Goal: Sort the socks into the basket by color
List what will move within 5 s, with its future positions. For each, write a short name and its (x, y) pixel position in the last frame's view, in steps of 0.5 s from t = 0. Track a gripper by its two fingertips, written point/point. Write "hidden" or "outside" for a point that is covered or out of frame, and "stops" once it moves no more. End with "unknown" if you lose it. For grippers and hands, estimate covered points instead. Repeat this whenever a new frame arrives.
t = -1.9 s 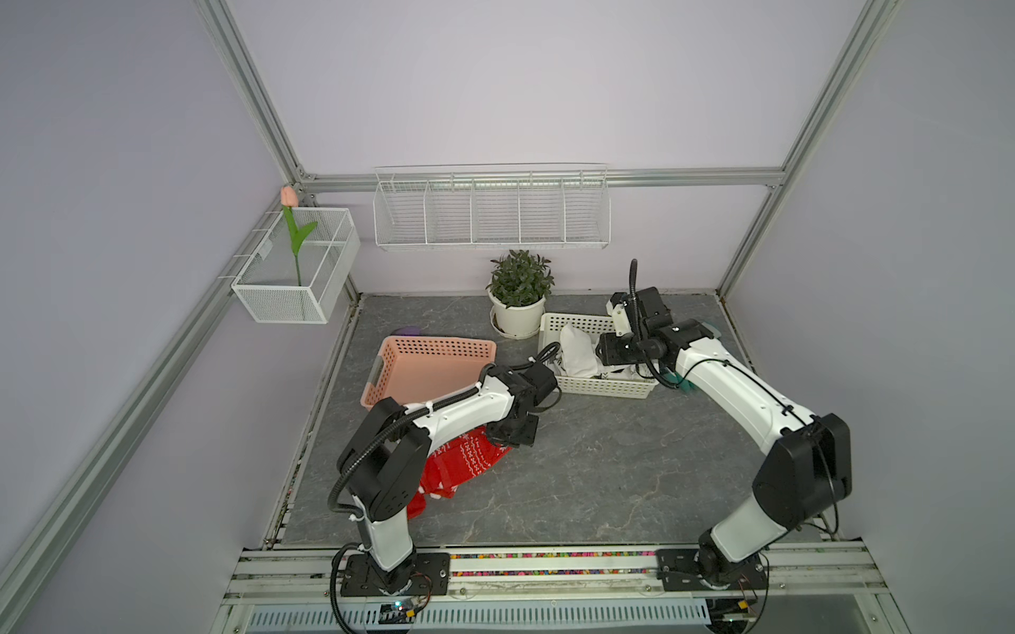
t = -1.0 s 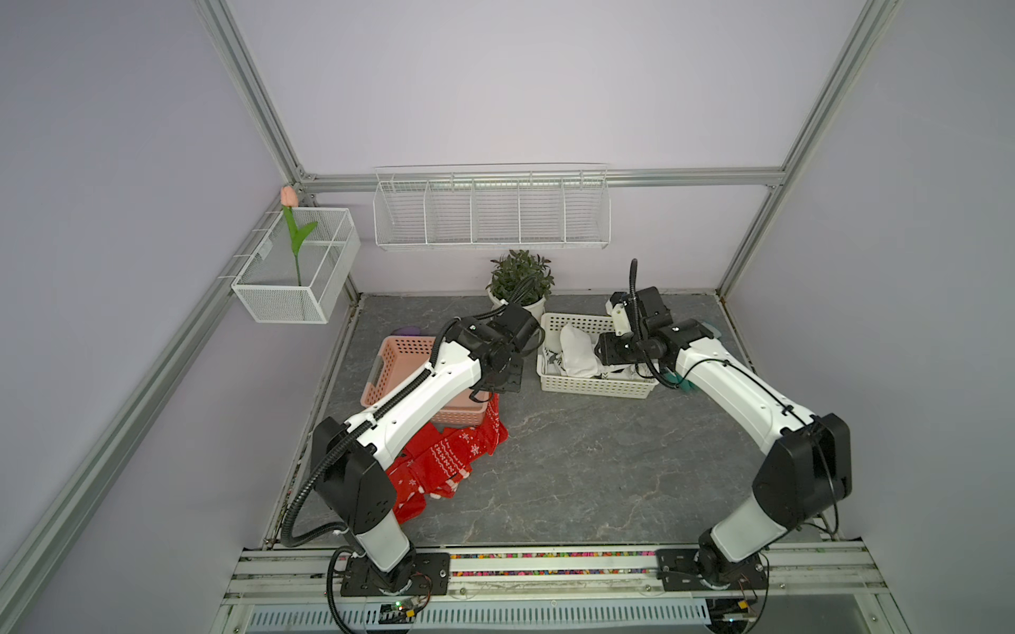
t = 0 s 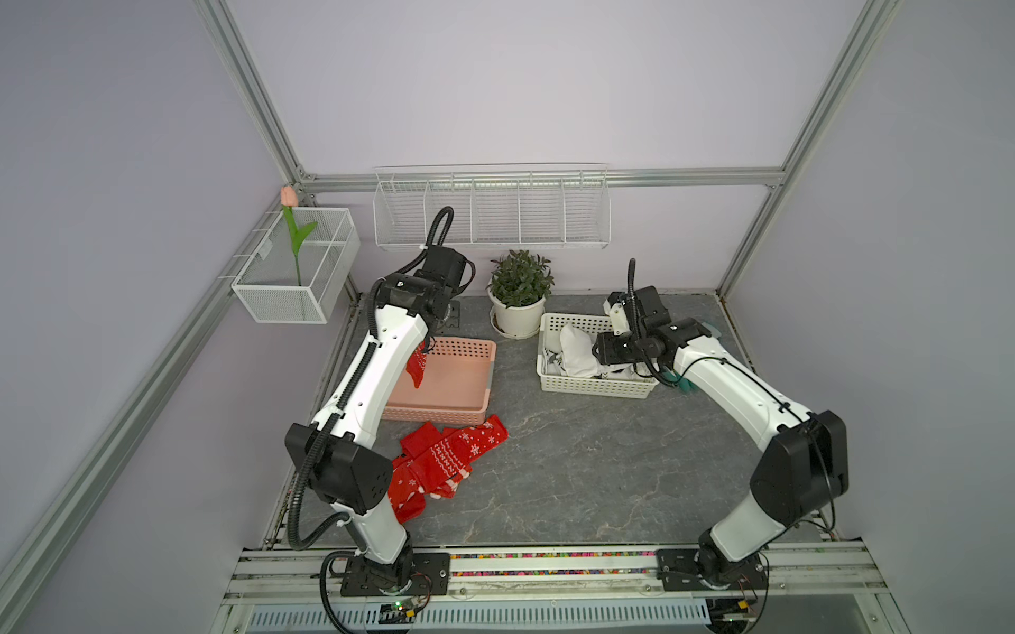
red sock with white pattern: (420, 355) (452, 384) (431, 382) (450, 381) stops
red sock with white pattern: (462, 449) (462, 449) (462, 449) (462, 449) (462, 449) (462, 449) (462, 449) (462, 449) (463, 450) (475, 453) (511, 449)
red snowman sock: (447, 461) (447, 461) (447, 461) (447, 461) (447, 461) (447, 461) (447, 461) (447, 461) (451, 462) (463, 465) (501, 459)
red Santa sock with snowflakes: (420, 480) (420, 480) (420, 480) (420, 480) (420, 480) (420, 480) (420, 480) (420, 480) (425, 478) (434, 478) (471, 469)
red Santa sock with snowflakes: (454, 466) (454, 466) (454, 466) (454, 466) (454, 466) (454, 466) (454, 466) (454, 466) (462, 464) (474, 466) (512, 461)
plain red sock: (412, 490) (412, 490) (412, 490) (412, 490) (412, 490) (412, 490) (412, 490) (412, 490) (416, 488) (423, 488) (458, 480)
robot's left gripper: (432, 324)/(433, 324) (445, 361)/(446, 361) (430, 355)/(431, 355) (435, 358)/(449, 360) (442, 379)/(465, 379) (456, 448)/(479, 445) (460, 452)/(482, 448) (453, 455)/(474, 450) (464, 450)/(465, 450) (476, 453)/(478, 453) (517, 444)/(519, 444)

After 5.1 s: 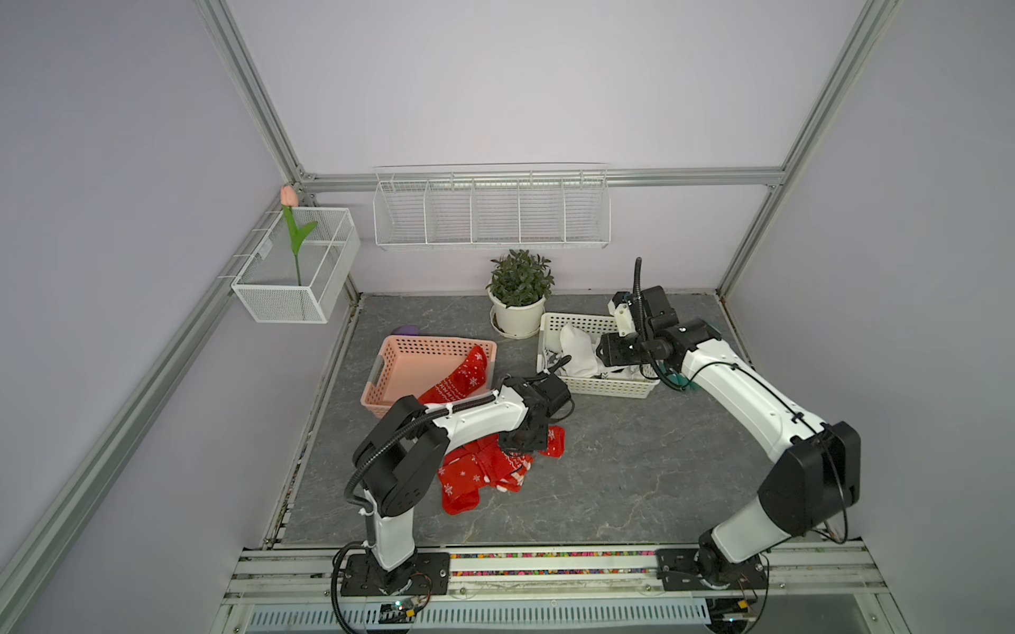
red sock with white pattern: (519, 449) (525, 447) (533, 443) (534, 442) (533, 446) (536, 447) (538, 445) (543, 428) (530, 410) (496, 383) (453, 365)
red snowman sock: (509, 458) (516, 456) (524, 452) stops
red Santa sock with snowflakes: (479, 468) (485, 465) (493, 461) (496, 460) stops
plain red sock: (465, 479) (471, 476) (478, 472) (480, 471) stops
robot's left gripper: (522, 448)/(523, 448) (526, 446)/(532, 447) (535, 441)/(542, 442) (553, 431)/(574, 436) (563, 438)/(584, 444) (576, 440)/(577, 440) (578, 432)/(579, 432) (574, 398)/(575, 398) (534, 370)/(535, 370) (492, 345)/(493, 345) (449, 331)/(450, 331)
robot's right gripper: (597, 353)/(616, 351) (597, 353)/(616, 352) (597, 353)/(616, 352) (605, 351)/(625, 350) (628, 342)/(649, 342) (629, 344)/(650, 344) (628, 345)/(649, 345) (625, 346)/(646, 346) (621, 347)/(642, 347) stops

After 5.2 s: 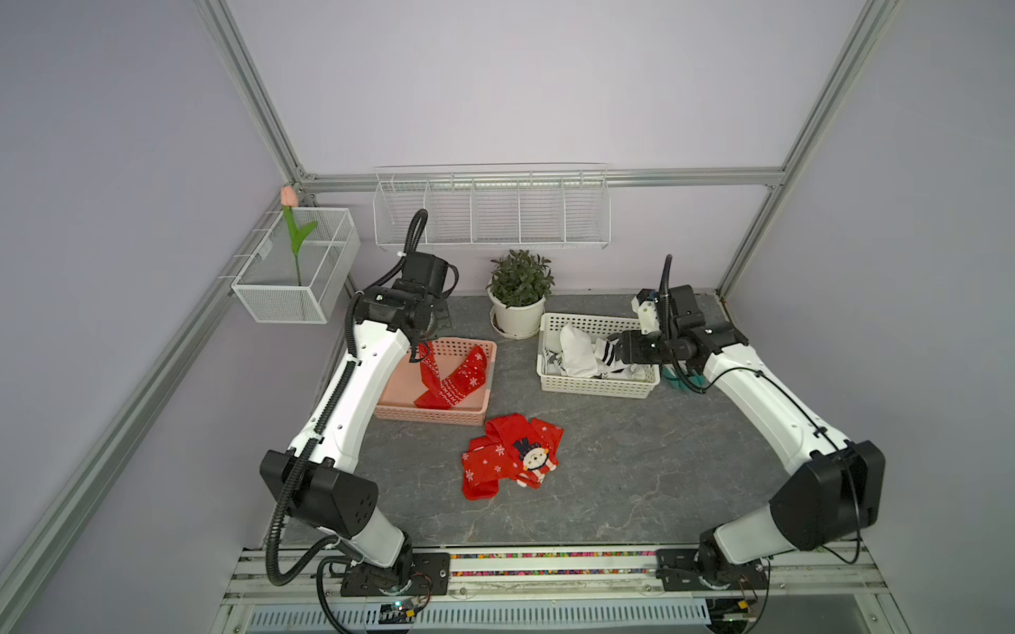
red sock with white pattern: (430, 361) (434, 369) (438, 377) (442, 385) stops
robot's left gripper: (427, 328)/(428, 327) (406, 348)/(407, 347) (418, 353)/(419, 353) (449, 364)/(450, 364) (456, 369)/(460, 368) (452, 369)/(467, 366) (467, 363)/(488, 360) (473, 407)/(505, 404) (480, 431)/(512, 428) (483, 433)/(514, 430) (493, 436)/(518, 434)

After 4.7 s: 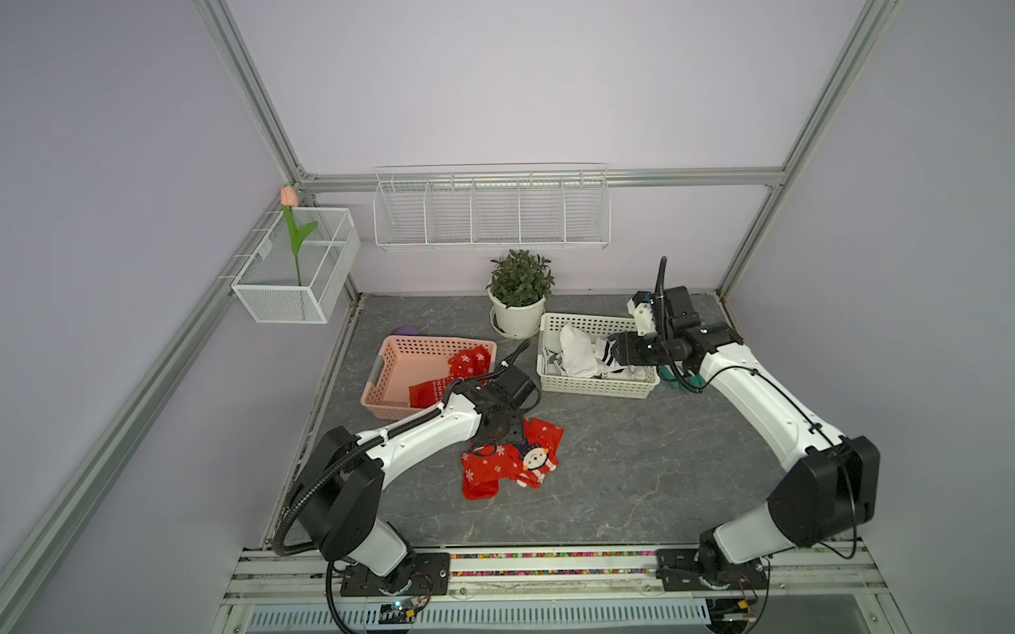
red snowman sock: (528, 450) (528, 450) (528, 450) (528, 450) (529, 449) (529, 448) (530, 445) (531, 436) (521, 415) (505, 393) (465, 372)
robot's left gripper: (489, 436)/(516, 434) (497, 434)/(519, 432) (496, 434)/(519, 433) (496, 435)/(518, 433) (494, 436)/(516, 434) (502, 430)/(520, 429) (513, 424)/(514, 424) (519, 409)/(520, 409) (521, 388)/(523, 388) (497, 367)/(498, 367) (450, 342)/(451, 342)

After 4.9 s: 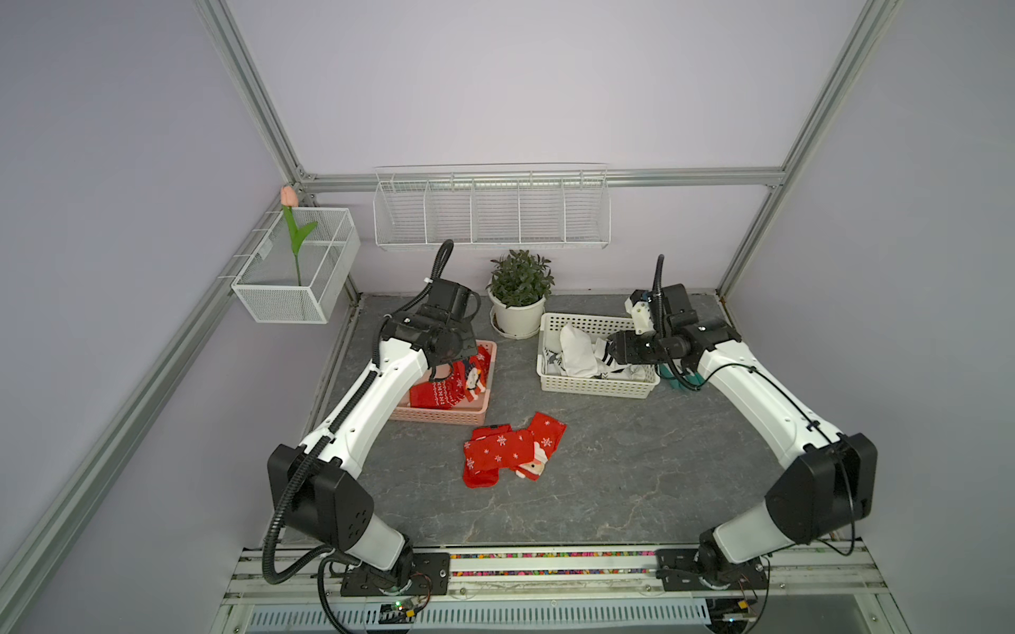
red snowman sock: (473, 371) (442, 374) (441, 384) (434, 387) stops
robot's left gripper: (458, 347)/(459, 347) (437, 348)/(438, 348) (434, 362)/(435, 362) (421, 367)/(422, 367) (419, 368)/(421, 367) (411, 364)/(424, 360) (430, 367)/(442, 363) (479, 388)/(493, 387) (512, 429)/(529, 431) (522, 444)/(537, 447) (523, 447)/(538, 450)

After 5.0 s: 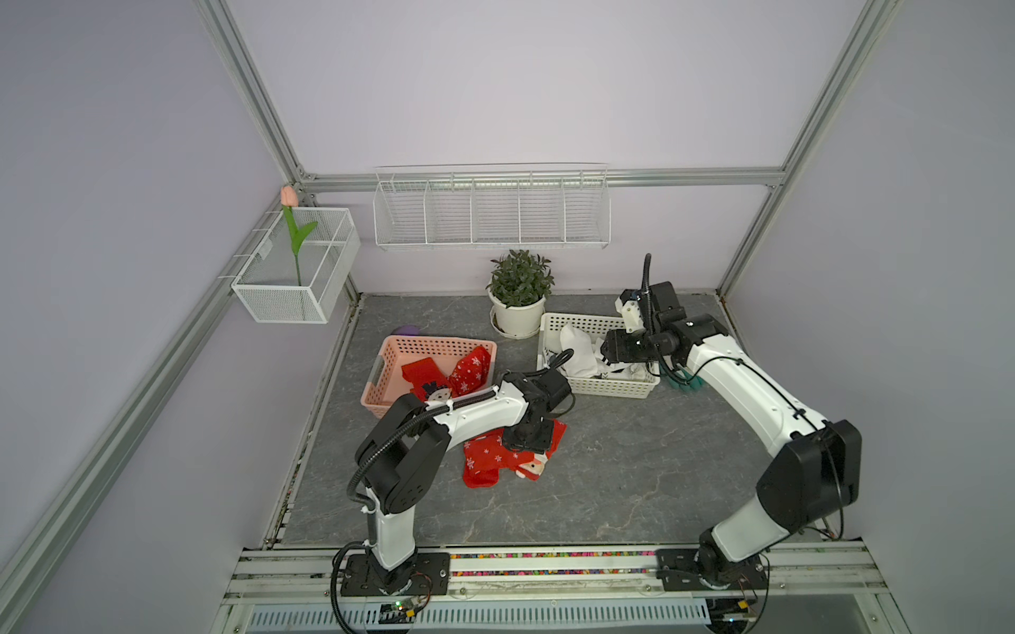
red Santa sock with snowflakes: (504, 452) (504, 452) (506, 452) (504, 449) (500, 441) (500, 429) (501, 415) (508, 381) (484, 363) (457, 373) (448, 382)
robot's left gripper: (523, 447)/(538, 450) (524, 448)/(538, 451) (527, 451)/(533, 452) (527, 445)/(528, 445) (525, 419)/(526, 419) (523, 396)/(525, 396) (520, 378)/(521, 378) (509, 350)/(510, 350) (451, 326)/(452, 326) (422, 348)/(423, 347) (423, 362)/(424, 362)

